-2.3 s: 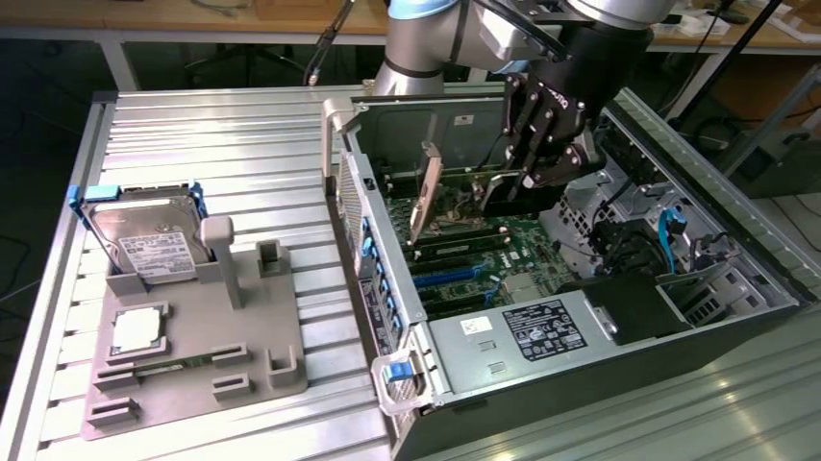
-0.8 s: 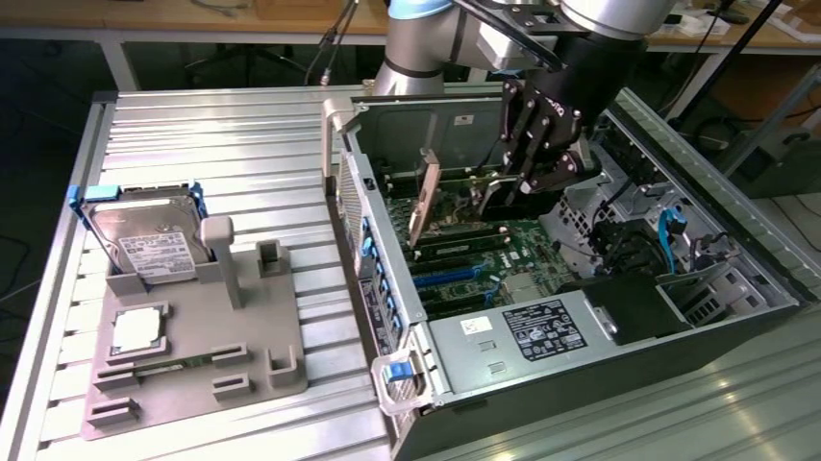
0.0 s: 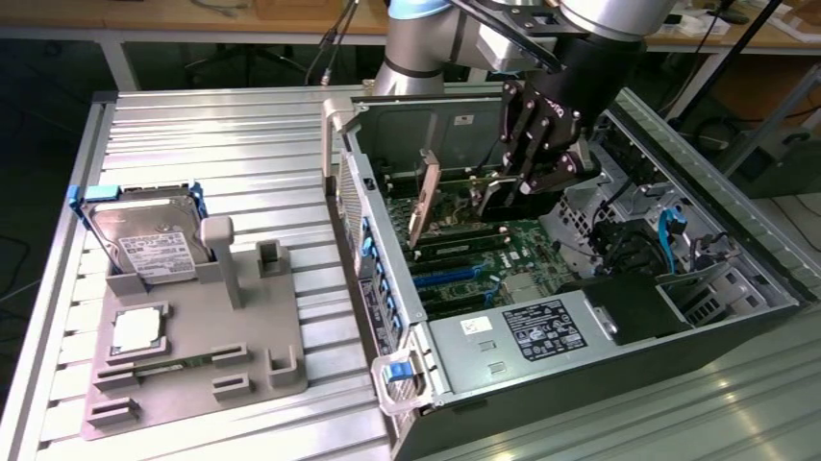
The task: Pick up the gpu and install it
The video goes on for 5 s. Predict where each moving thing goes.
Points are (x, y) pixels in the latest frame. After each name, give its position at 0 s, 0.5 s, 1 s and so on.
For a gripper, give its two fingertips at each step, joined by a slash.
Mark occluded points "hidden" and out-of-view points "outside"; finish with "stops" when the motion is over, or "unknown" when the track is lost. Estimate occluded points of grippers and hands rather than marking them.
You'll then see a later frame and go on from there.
graphics card with metal bracket: (482, 202) (482, 202) (482, 204) (480, 209) (478, 213) (478, 214) stops
gripper: (506, 188)/(513, 200) (505, 188)/(513, 200) (505, 189)/(512, 201) (502, 196)/(509, 208) (501, 198)/(509, 210) (501, 200)/(508, 212) (500, 201)/(507, 213) stops

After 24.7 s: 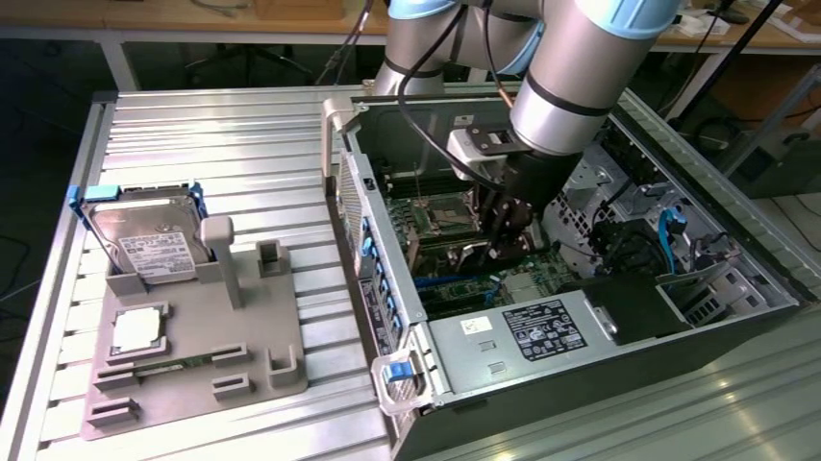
graphics card with metal bracket: (464, 260) (464, 261) (464, 261) (464, 261) (458, 258) (452, 257) (446, 258) (441, 260) stops
gripper: (479, 248)/(485, 259) (478, 249)/(484, 260) (478, 249)/(484, 260) (479, 249)/(484, 260) (478, 250)/(484, 262) (464, 241)/(470, 252) (455, 245)/(460, 256) stops

